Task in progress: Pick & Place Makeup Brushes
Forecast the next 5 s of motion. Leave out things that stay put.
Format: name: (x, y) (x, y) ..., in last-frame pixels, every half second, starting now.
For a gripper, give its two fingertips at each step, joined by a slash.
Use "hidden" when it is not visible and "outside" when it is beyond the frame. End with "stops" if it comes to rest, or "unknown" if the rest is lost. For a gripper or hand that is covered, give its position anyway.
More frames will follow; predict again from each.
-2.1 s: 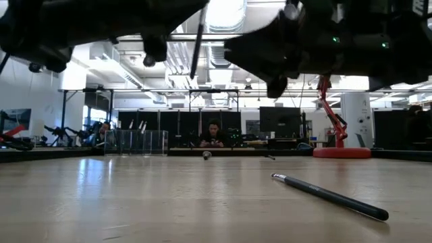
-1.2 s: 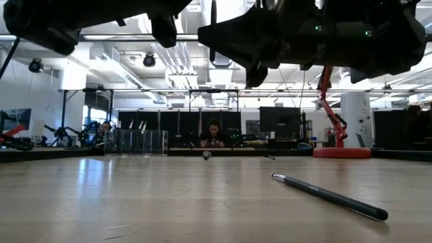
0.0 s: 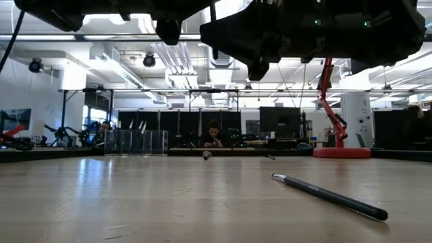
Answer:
slim black makeup brush: (213, 15) (176, 55) (148, 97) (139, 124) (142, 134) (144, 138) stops
robot's left gripper: outside (185, 44)/(185, 44) (151, 89)/(152, 89) (144, 113)/(145, 113) (139, 122)/(143, 122) (142, 98)/(144, 98) (145, 105)/(145, 105) (140, 105)/(140, 105) (149, 114)/(149, 114) (159, 122)/(159, 122) (161, 127)/(161, 127)
robot's right gripper: (202, 30)/(202, 36) (206, 74)/(209, 79) (208, 78)/(208, 78) (208, 78)/(208, 78) (208, 79)/(208, 79) (211, 86)/(211, 86) (257, 82)/(257, 82) (322, 117)/(322, 117) (415, 119)/(415, 119) (342, 119)/(346, 125) (278, 166)/(287, 168)

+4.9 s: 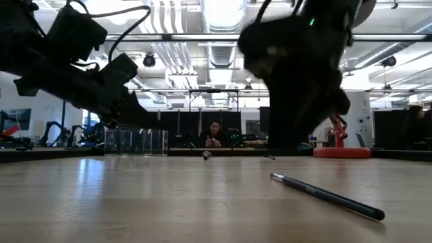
black makeup brush with white lettering: (327, 196) (348, 188) (343, 183) (335, 181) (329, 180) (328, 173) (304, 131) (256, 62) (233, 17) (244, 11) (248, 7)
robot's left gripper: (161, 126)/(161, 126) (161, 128)/(161, 128) (161, 128)/(161, 128) (161, 128)/(161, 128) (161, 127)/(161, 127) (161, 128)/(161, 128) (161, 125)/(161, 125) (176, 63)/(176, 62) (203, 7)/outside outside outside
robot's right gripper: (276, 149)/(286, 153) (272, 176)/(279, 176) (260, 143)/(268, 148) (254, 143)/(259, 147) (255, 186)/(258, 184) (254, 184)/(255, 183) (251, 122)/(251, 122) (215, 2)/(215, 2) outside outside outside

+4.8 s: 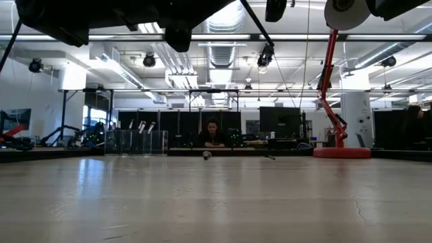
black makeup brush with white lettering: (248, 8) (247, 5) (247, 3) (209, 49) (165, 91) (150, 114) (142, 129) (140, 135) stops
robot's left gripper: outside outside outside (208, 27)/(208, 27) (167, 77)/(168, 77) (146, 100)/(147, 100) (146, 118)/(146, 118) (140, 116)/(143, 116) (140, 100)/(141, 99) (157, 87)/(157, 87) (154, 86)/(154, 86)
robot's right gripper: outside outside outside outside (233, 39)/(233, 39) (237, 48)/(237, 48) (237, 48)/(237, 48) (237, 48)/(237, 48) (238, 50)/(238, 50) (269, 85)/(269, 85) (270, 119)/(273, 120)

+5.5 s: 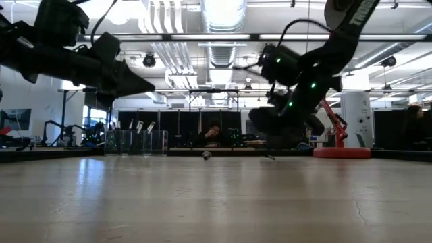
very thin black makeup brush: (270, 157) (267, 157) (264, 156) (261, 127) (243, 64) (235, 13) (239, 5) (236, 11) (206, 50) (166, 101) (157, 125)
robot's left gripper: (153, 88)/(154, 88) (153, 91)/(153, 91) (151, 95)/(151, 95) (154, 79)/(155, 77) (172, 36)/(170, 28) (214, 6)/outside outside outside (206, 30)/(206, 29) (165, 89)/(166, 89) (165, 115)/(165, 115)
robot's right gripper: (266, 146)/(274, 147) (269, 160)/(274, 159) (272, 160)/(272, 160) (272, 130)/(272, 130) (252, 70)/(252, 70) (249, 14)/(249, 14) (249, 6)/(249, 6) (249, 5)/(249, 7) (246, 45)/(248, 47) (244, 66)/(244, 66) (236, 63)/(236, 63)

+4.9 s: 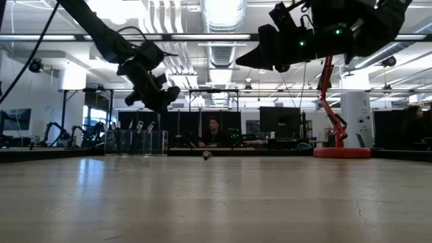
very thin black makeup brush: (158, 124) (155, 128) (155, 136) stops
robot's left gripper: (165, 113)/(165, 113) (161, 118)/(161, 118) (158, 123)/(159, 123) (155, 126)/(158, 126) (158, 101)/(161, 100) (153, 72)/(153, 72) (87, 68)/(87, 68) outside outside outside outside
robot's right gripper: (236, 62)/(236, 62) (237, 64)/(237, 64) (238, 68)/(238, 68) (237, 66)/(237, 66) (237, 70)/(237, 70) (250, 75)/(250, 75) (255, 72)/(255, 72) (256, 75)/(256, 75) stops

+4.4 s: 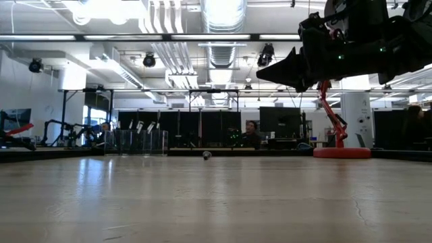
thick black makeup brush with silver ferrule: hidden hidden hidden (53, 122) (175, 81) (218, 46) (231, 27) (243, 11) (241, 7) (243, 2) (242, 1)
robot's left gripper: outside outside outside (62, 101)/(62, 101) (210, 40)/(210, 40) (219, 20)/(219, 20) outside outside outside outside outside
robot's right gripper: (256, 75)/(256, 75) (256, 75)/(256, 75) (256, 75)/(256, 75) (256, 75)/(256, 75) (258, 72)/(258, 72) (248, 36)/(246, 48) (242, 19)/(240, 38) (231, 17)/(229, 36) (228, 27)/(227, 29) (228, 21)/(228, 23) (225, 16)/(225, 18)

